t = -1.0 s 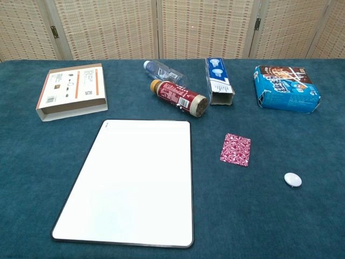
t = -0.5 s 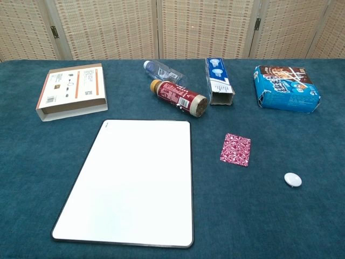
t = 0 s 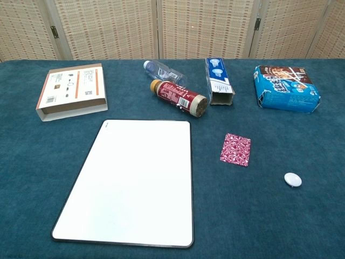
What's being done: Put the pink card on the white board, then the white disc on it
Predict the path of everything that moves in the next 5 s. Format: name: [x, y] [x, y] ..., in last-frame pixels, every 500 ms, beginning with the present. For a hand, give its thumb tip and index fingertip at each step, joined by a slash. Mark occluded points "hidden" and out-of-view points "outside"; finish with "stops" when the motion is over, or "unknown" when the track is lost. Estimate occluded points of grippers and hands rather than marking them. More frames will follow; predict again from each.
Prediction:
pink patterned card: [236, 149] [236, 149] [236, 149] [236, 149] [236, 150] [236, 150] [237, 149] [230, 144] [193, 145] [168, 155] [164, 158]
five-fingered robot hand: outside [294, 132]/[254, 102] [275, 144]/[238, 119] [256, 152]/[223, 135] [251, 153]/[220, 139] [251, 153]/[223, 142] [250, 153]/[224, 142] [244, 148]/[217, 136] [207, 149]/[180, 138] [192, 152]/[158, 137] [226, 154]/[186, 132]

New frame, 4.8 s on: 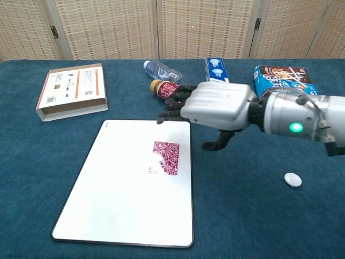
white disc: [293, 180] [293, 180] [293, 180] [293, 180] [294, 180] [271, 164] [225, 143] [180, 143] [167, 149] [165, 154] [165, 154]
five-fingered robot hand: [203, 146]/[158, 122] [261, 166]/[226, 146] [307, 184]/[281, 167] [305, 188]/[281, 172] [302, 188]/[284, 175] [278, 170]/[262, 160] [232, 148]/[217, 139] [186, 148]/[172, 141] [173, 152]/[153, 142] [171, 148]/[140, 131] [284, 101]/[250, 63]

